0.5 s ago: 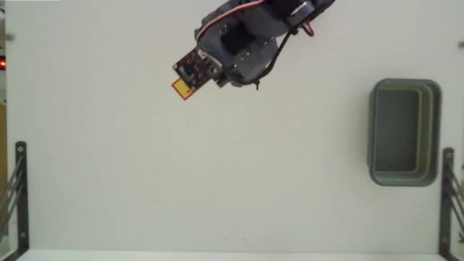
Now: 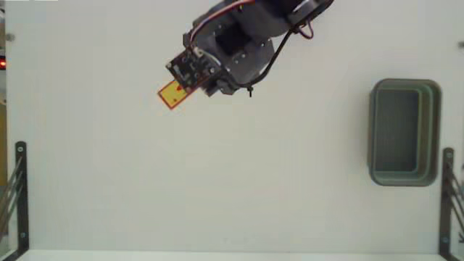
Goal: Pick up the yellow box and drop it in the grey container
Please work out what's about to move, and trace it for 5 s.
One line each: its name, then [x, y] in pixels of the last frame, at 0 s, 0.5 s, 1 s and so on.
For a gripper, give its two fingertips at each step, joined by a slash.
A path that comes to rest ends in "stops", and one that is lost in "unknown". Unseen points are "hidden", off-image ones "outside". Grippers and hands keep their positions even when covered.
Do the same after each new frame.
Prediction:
yellow box: [183, 86] [200, 109] [218, 132] [278, 161] [336, 172] [388, 166] [413, 158] [418, 157] [423, 154] [426, 152] [409, 144]
gripper: [205, 77]/[215, 70] [210, 84]/[220, 77] [236, 119]/[243, 109] [289, 152]/[291, 140] [353, 166]/[350, 153] [405, 156]/[398, 145] [432, 145]/[424, 134] [433, 145]/[424, 134] [433, 144]/[410, 115] [436, 142]/[391, 87] [436, 142]/[391, 87]

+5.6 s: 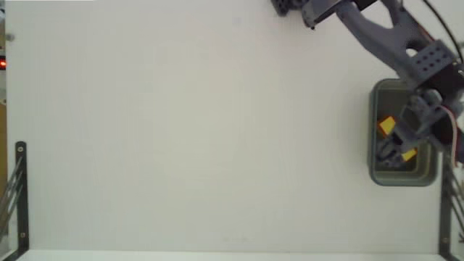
gripper: [436, 142]/[391, 87] [436, 142]/[391, 87] [436, 142]/[391, 87] [436, 142]/[391, 87] [436, 142]/[391, 87] [436, 142]/[391, 87] [421, 144]/[381, 86] [396, 143]/[363, 82] [364, 135]/[343, 72] [337, 124]/[327, 61] [319, 114]/[317, 53]

